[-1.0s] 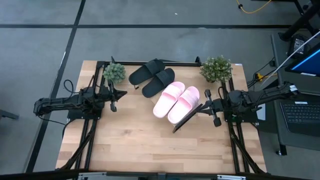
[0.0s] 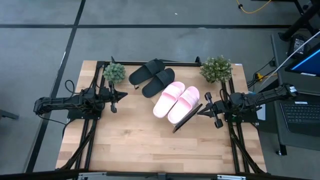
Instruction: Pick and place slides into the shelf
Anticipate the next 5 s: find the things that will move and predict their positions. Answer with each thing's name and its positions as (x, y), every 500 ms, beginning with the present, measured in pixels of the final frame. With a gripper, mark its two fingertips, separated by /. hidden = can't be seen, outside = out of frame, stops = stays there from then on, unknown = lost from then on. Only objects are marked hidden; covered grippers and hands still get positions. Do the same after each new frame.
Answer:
robot's right gripper: (197, 114)/(197, 114) (198, 112)/(198, 112) (202, 113)/(202, 112) (204, 110)/(204, 109) stops

